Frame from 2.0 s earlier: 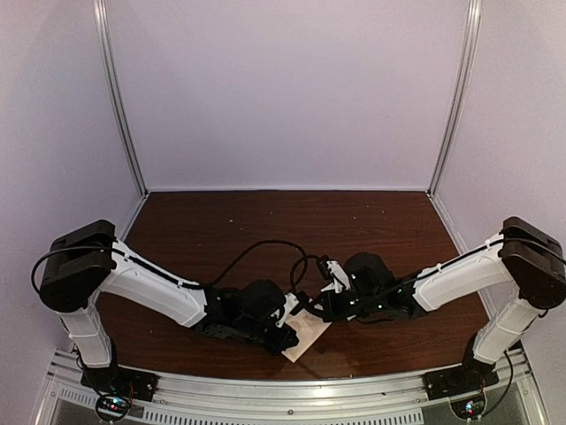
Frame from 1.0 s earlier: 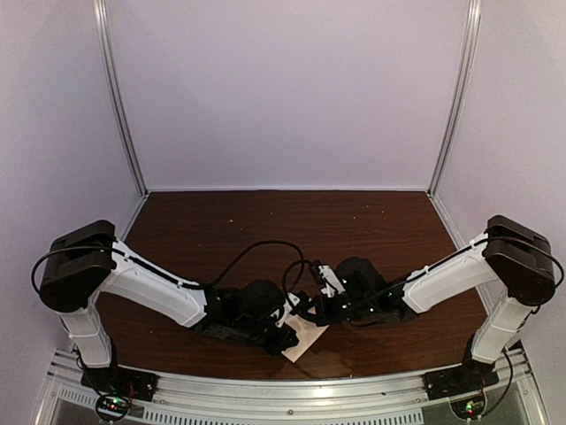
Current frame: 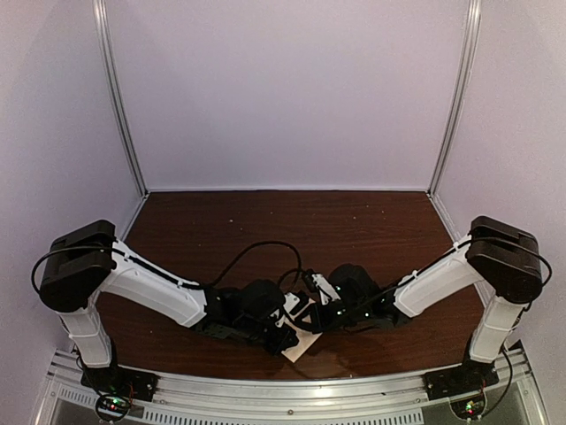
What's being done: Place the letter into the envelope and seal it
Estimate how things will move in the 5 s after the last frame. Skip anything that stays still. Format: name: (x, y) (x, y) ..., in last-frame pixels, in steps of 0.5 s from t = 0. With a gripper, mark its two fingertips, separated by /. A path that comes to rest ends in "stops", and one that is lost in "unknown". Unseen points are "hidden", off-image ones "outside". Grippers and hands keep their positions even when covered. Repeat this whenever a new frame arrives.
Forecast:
robot's left gripper: (297, 342)/(297, 343) (297, 342)/(297, 343) (297, 342)/(297, 343) (297, 343)/(297, 343) (297, 343)/(297, 343) (297, 343)/(297, 343) (297, 342)/(297, 343) (289, 317)/(289, 317) (293, 325)/(293, 325) stops
robot's right gripper: (296, 322)/(296, 322) (291, 321)/(297, 320) (295, 317)/(297, 316) (309, 316)/(309, 316) (299, 321)/(299, 321) (295, 323)/(295, 323) (296, 324)/(296, 324) (295, 324)/(295, 324) (296, 324)/(296, 324) (296, 324)/(296, 324) (300, 325)/(301, 325)

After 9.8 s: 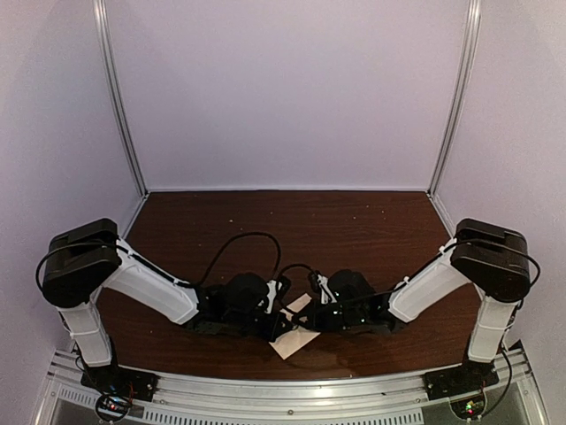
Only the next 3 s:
robot's left gripper: (290, 327)/(291, 327) (290, 327)/(290, 327) (294, 322)/(294, 322) (292, 326)/(293, 326) (288, 326)/(288, 326) (272, 263)/(297, 271) (183, 217)/(206, 214)
robot's right gripper: (295, 319)/(295, 319) (295, 319)/(295, 319) (295, 319)/(295, 319) (297, 319)/(297, 319) (309, 321)/(309, 321) (305, 263)/(334, 264) (391, 201)/(419, 209)

